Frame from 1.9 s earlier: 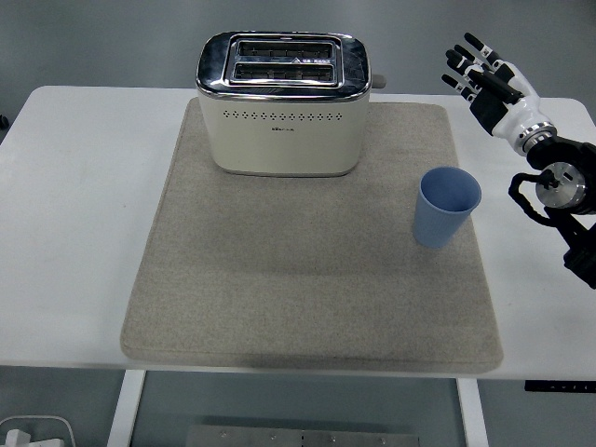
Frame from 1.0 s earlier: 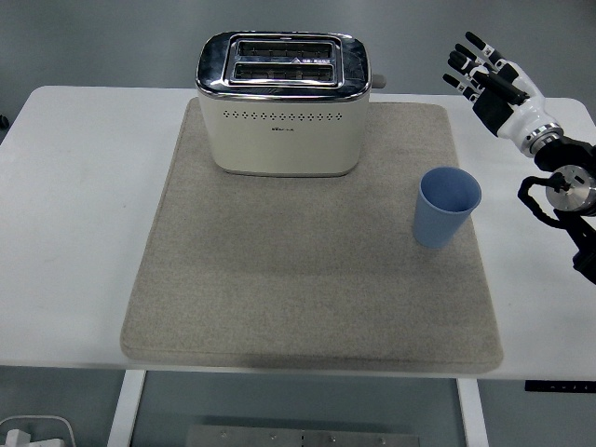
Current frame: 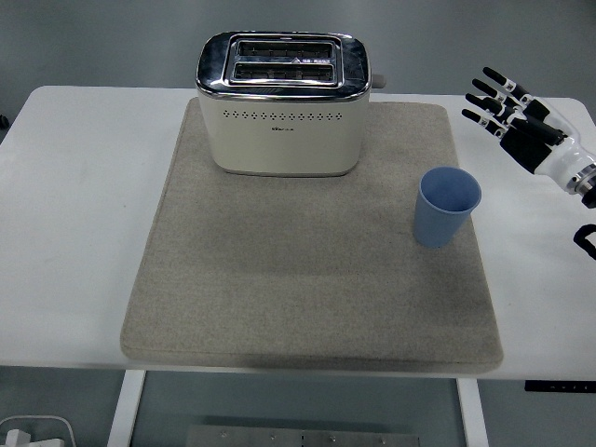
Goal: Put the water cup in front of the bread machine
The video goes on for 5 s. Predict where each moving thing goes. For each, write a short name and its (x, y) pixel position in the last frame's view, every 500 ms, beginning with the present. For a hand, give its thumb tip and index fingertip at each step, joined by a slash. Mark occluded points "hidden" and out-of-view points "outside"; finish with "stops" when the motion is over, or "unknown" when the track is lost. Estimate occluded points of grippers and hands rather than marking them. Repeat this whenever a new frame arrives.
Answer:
black and white robot hand: (482, 101)/(484, 70) (516, 118)/(517, 86) (553, 132)/(559, 99) (565, 159)/(572, 126) (562, 166)/(569, 131) (553, 137)/(557, 101) (585, 136)/(577, 92) (580, 140)/(575, 92) (529, 157)/(525, 105) (482, 181)/(475, 124) (465, 202)/(455, 142)

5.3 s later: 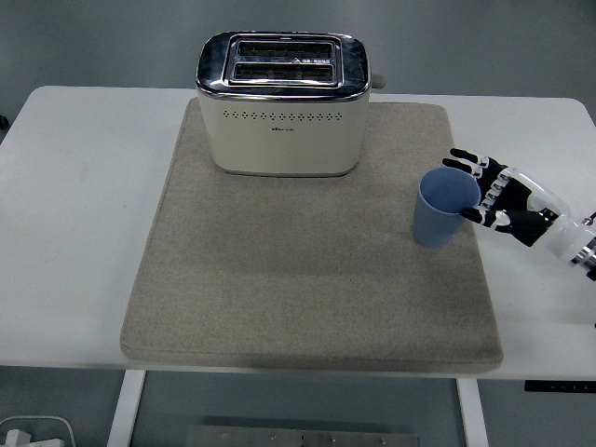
blue plastic cup: (445, 206) (442, 208) (433, 211) (426, 211) stops
black and white robot hand: (461, 212)/(451, 151) (452, 222)/(441, 162) (435, 224)/(423, 163) (424, 215)/(411, 153) (425, 201)/(415, 138) (429, 207)/(417, 145) (427, 215)/(414, 154) (430, 214)/(418, 152) (425, 220)/(414, 157) (421, 224)/(411, 160) (417, 229)/(408, 167)

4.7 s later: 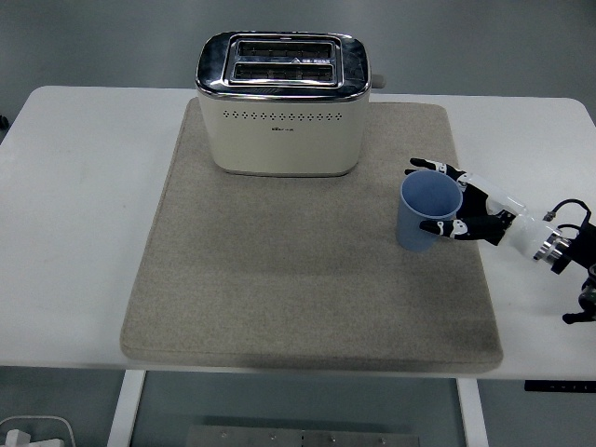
blue plastic cup: (428, 209) (425, 207) (410, 199) (383, 194) (333, 189) (282, 195) (281, 190) (286, 192) (285, 198) (291, 198) (297, 200)
black and white robot hand: (420, 224)/(411, 161) (414, 229)/(404, 168) (399, 221)/(386, 164) (373, 216)/(358, 162) (323, 213)/(311, 157) (271, 216)/(263, 165) (267, 208)/(264, 160) (271, 213)/(268, 163) (269, 215)/(265, 157) (277, 206)/(274, 147) (299, 203)/(292, 144)

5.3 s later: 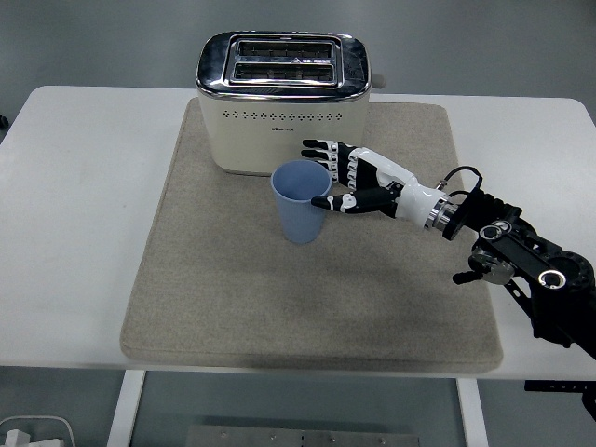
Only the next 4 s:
black and white robot hand: (312, 201)/(303, 142) (365, 193)/(354, 136) (433, 125)/(435, 74) (397, 82)/(407, 43) (418, 57)/(435, 31) (430, 49)/(449, 33) (438, 46)/(456, 36) (441, 45)/(459, 35) (445, 43)/(464, 32)

